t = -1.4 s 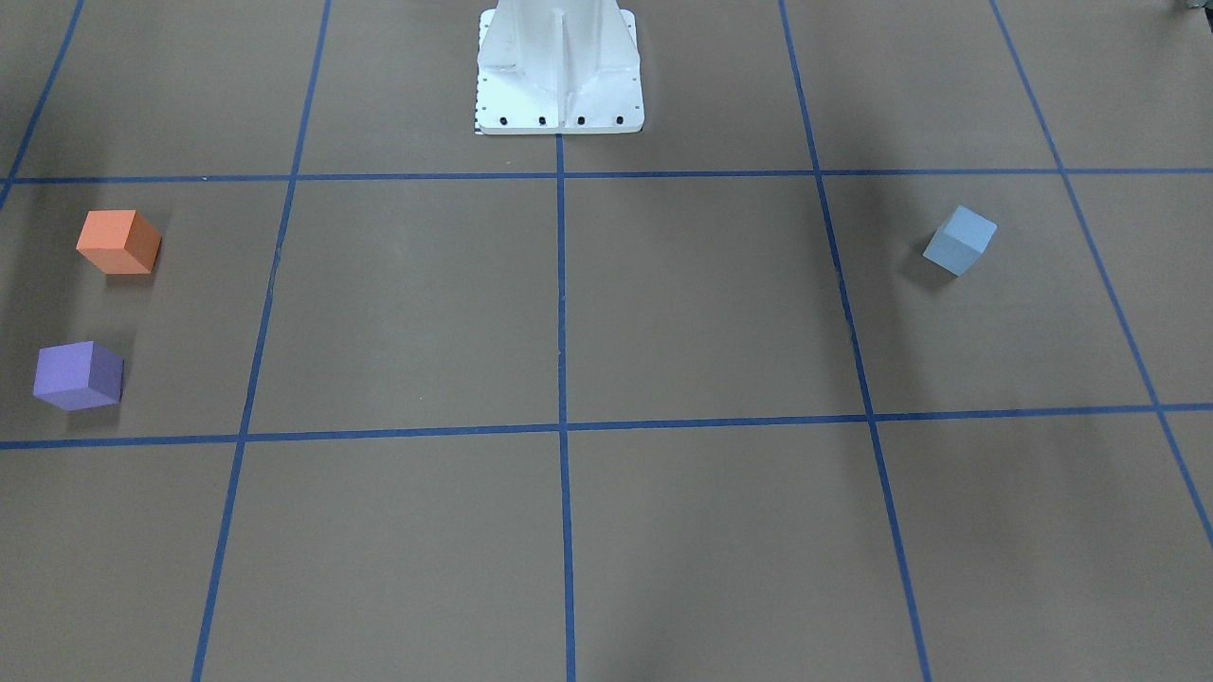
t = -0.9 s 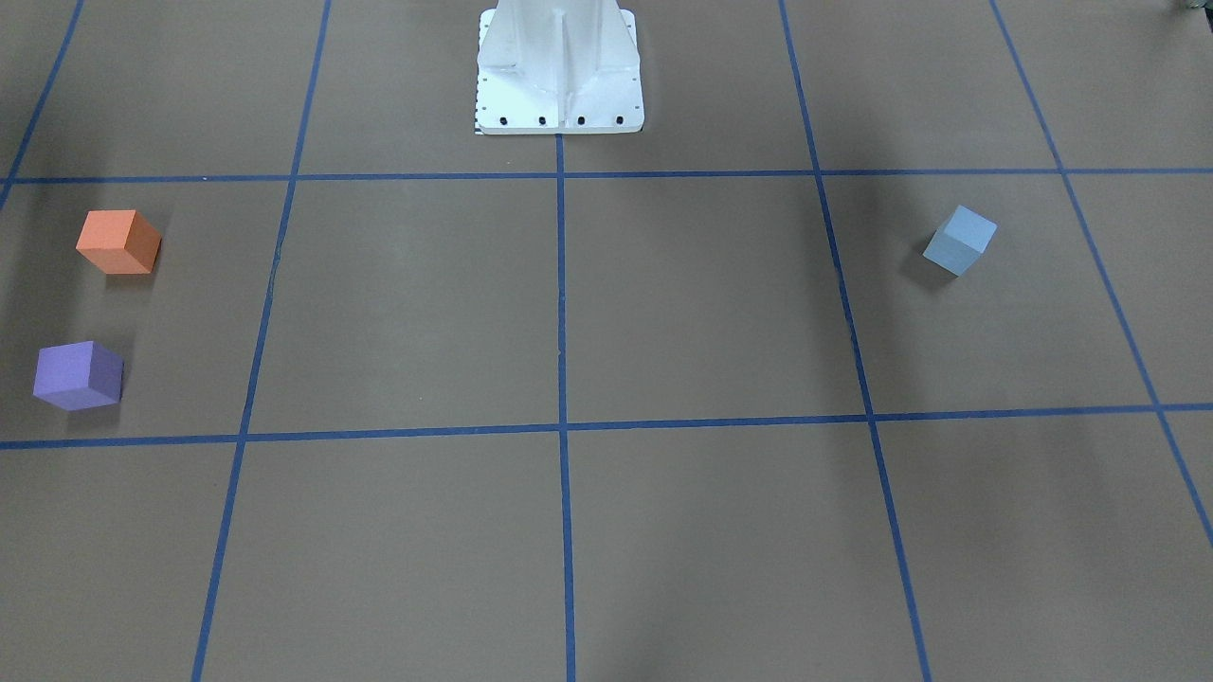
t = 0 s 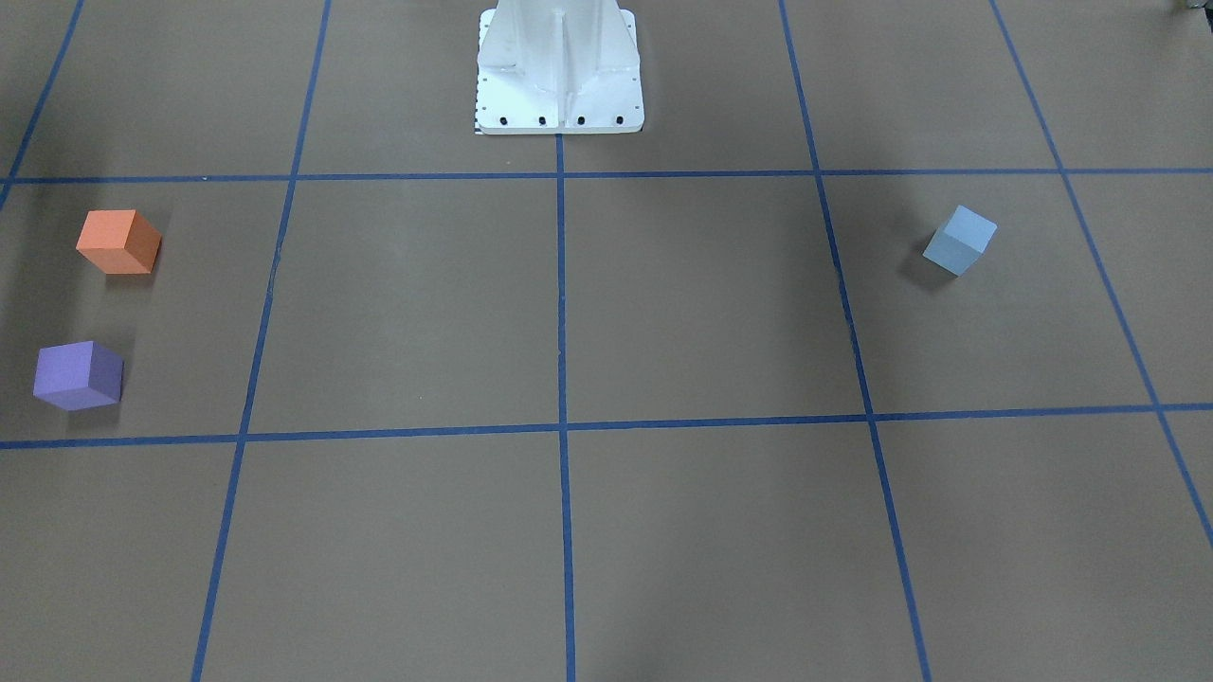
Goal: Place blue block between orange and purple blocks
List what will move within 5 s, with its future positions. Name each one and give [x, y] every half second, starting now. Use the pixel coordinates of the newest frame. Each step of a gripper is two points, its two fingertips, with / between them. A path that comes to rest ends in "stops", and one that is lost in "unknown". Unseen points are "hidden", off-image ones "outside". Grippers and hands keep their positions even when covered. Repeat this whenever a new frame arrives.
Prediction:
light blue block: [959, 241] [959, 241] [959, 241] [959, 241] [953, 243] [941, 249] [833, 271] [693, 299] [588, 319] [565, 322] [563, 322]
robot's left gripper: outside [1119, 306]/[1051, 266] [1011, 264]/[954, 230] [997, 243]/[942, 212] [992, 246]/[938, 216] [963, 256]/[928, 236] [888, 275]/[854, 259] [725, 294]/[687, 283] [594, 312]/[556, 308] [589, 318]/[542, 315] [595, 310]/[528, 303]

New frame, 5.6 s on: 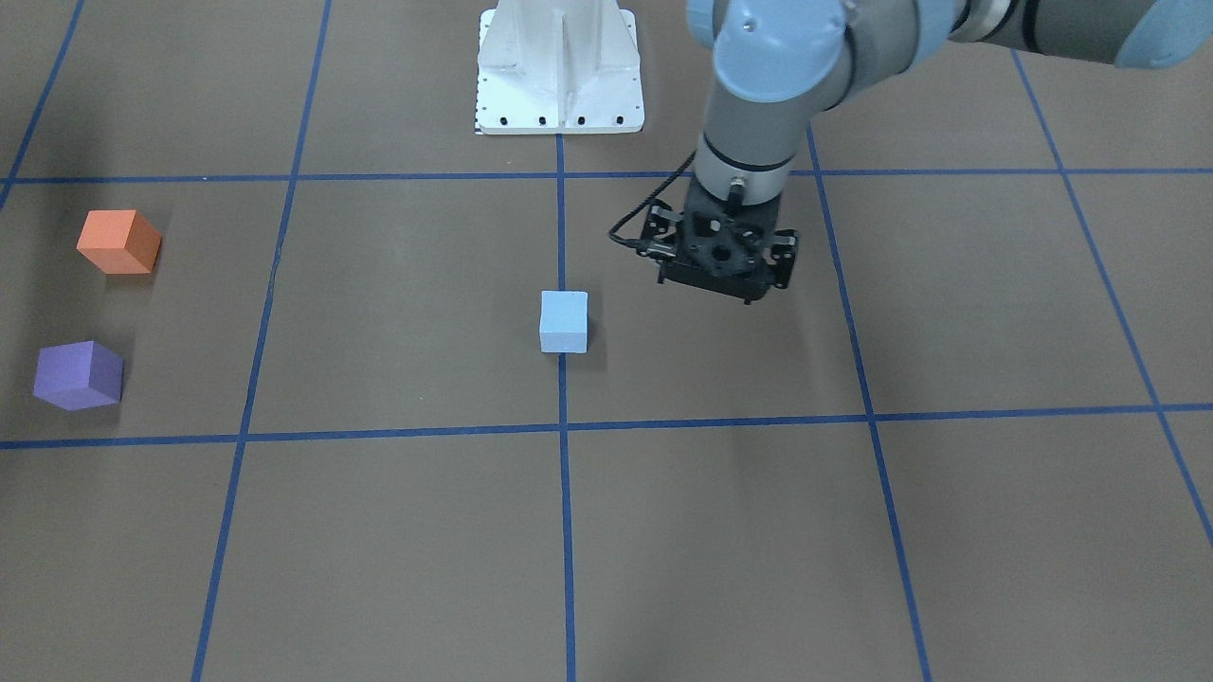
robot's left gripper: [745, 299]/[668, 279] [1054, 350]/[961, 323] outside/[1165, 324] outside outside outside stops
robot's right gripper: outside outside outside [283, 281]/[201, 316] [488, 297]/[412, 313] [572, 317]/[501, 322] [591, 331]/[523, 334] [599, 329]/[531, 332] [596, 329]/[528, 332] [587, 334]/[532, 337] [578, 334]/[536, 337]

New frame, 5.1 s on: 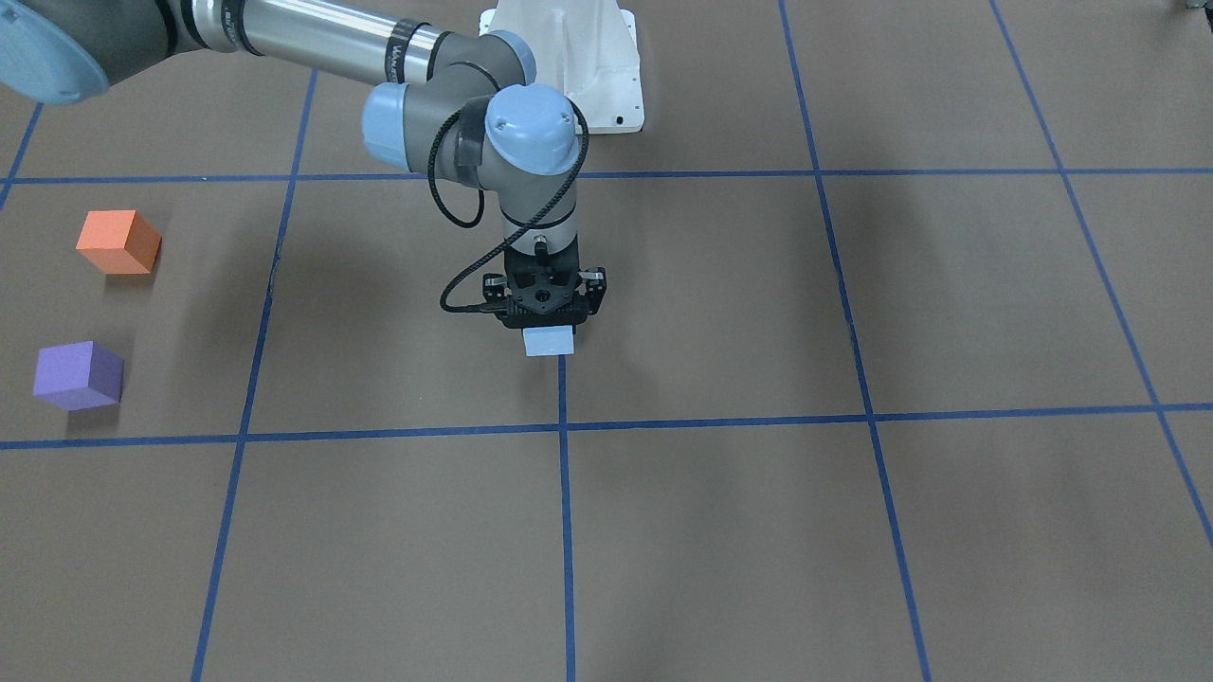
light blue block: [550, 324] [345, 334] [140, 344] [48, 331] [52, 303] [71, 292] [80, 292] [89, 292] [92, 294] stops
robot's right gripper: [570, 336]/[528, 338] [402, 353]/[354, 361] [157, 363]/[103, 374] [61, 325]/[10, 334] [90, 309]/[43, 314] [104, 298]/[58, 302] [121, 294]/[77, 299] [124, 300]/[78, 304] [141, 299]/[71, 307] [128, 288]/[54, 298] [20, 274]/outside

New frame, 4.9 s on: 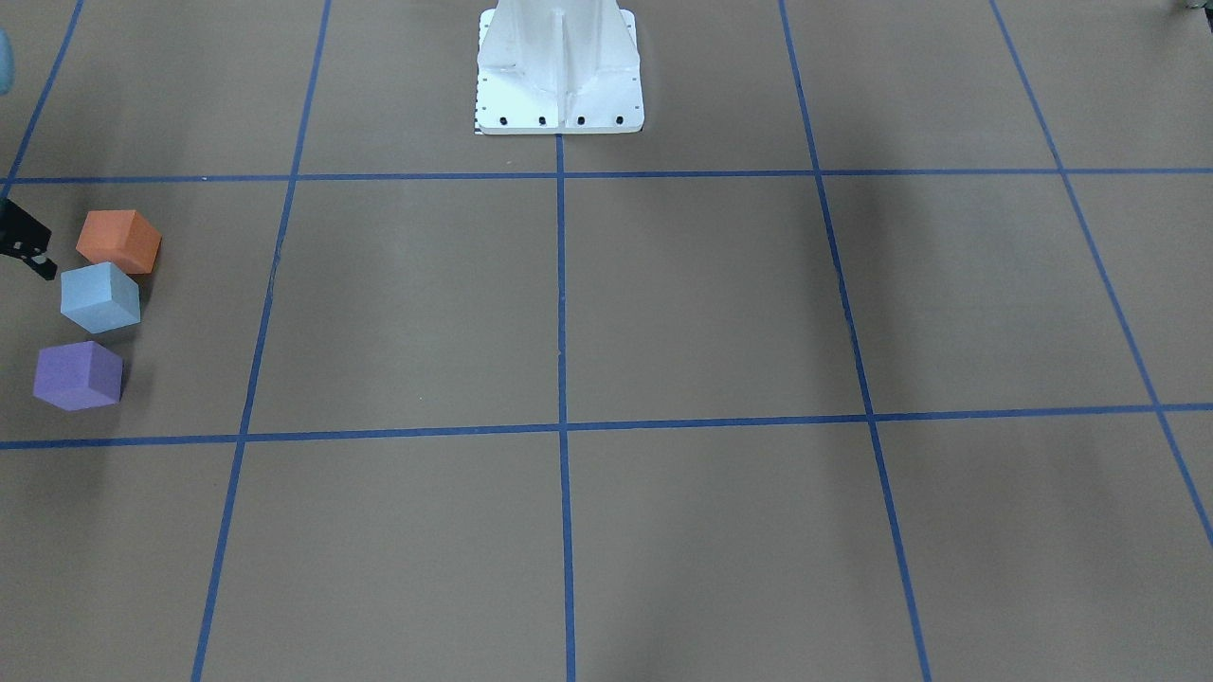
robot's right gripper: [50, 277]/outside outside outside outside outside stops

